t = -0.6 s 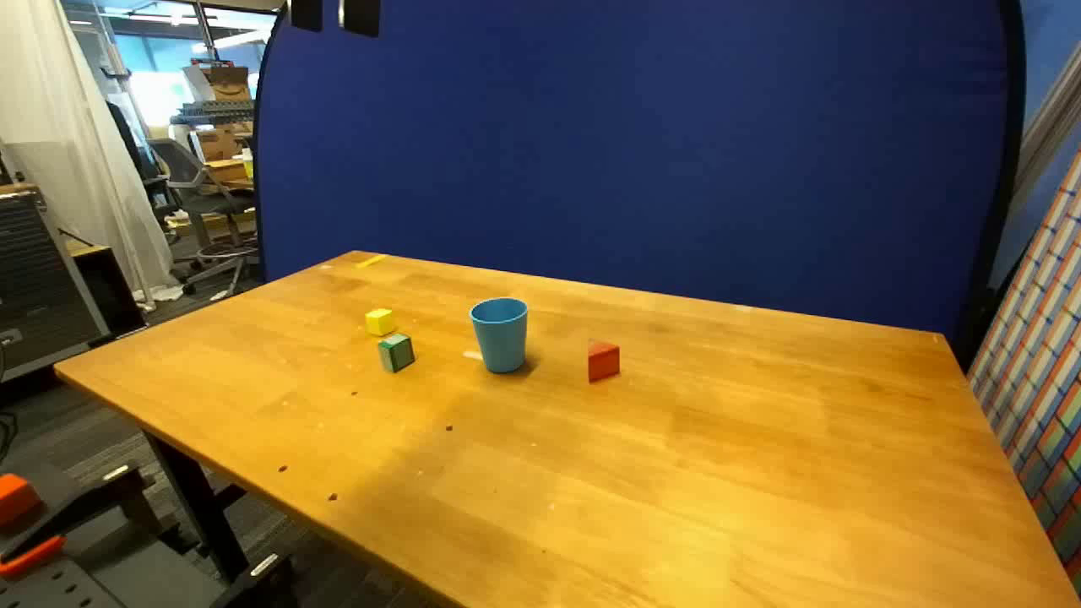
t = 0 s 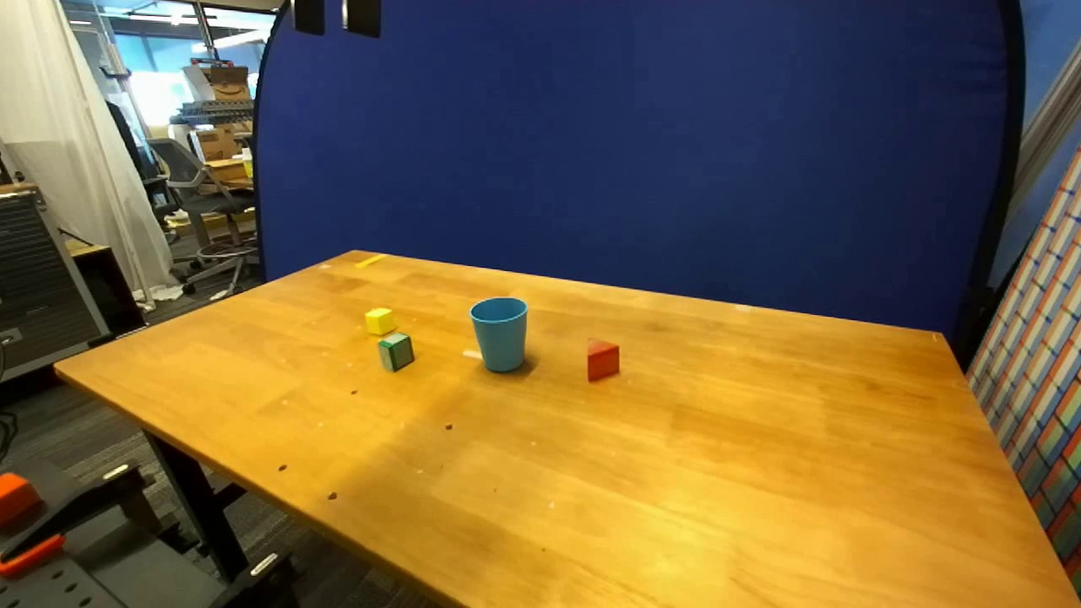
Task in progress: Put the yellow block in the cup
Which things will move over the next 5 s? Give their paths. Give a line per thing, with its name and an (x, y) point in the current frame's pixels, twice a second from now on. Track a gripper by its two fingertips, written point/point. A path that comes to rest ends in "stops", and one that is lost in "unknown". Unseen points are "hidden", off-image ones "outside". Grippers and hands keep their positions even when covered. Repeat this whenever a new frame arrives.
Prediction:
yellow block: (380, 321) (380, 321) (380, 321) (380, 321) (380, 321) (380, 321) (381, 321) (403, 306) (465, 253) (502, 249) hidden
gripper: (363, 34)/(312, 36) (363, 185)/(316, 180) (392, 293)/(347, 282) (402, 324)/(357, 312) (395, 330)/(350, 319) (396, 341)/(351, 330) (396, 338)/(368, 332) (415, 316)/(399, 313) (484, 253)/(469, 251) (522, 260)/(507, 257) (534, 284)/(504, 275)

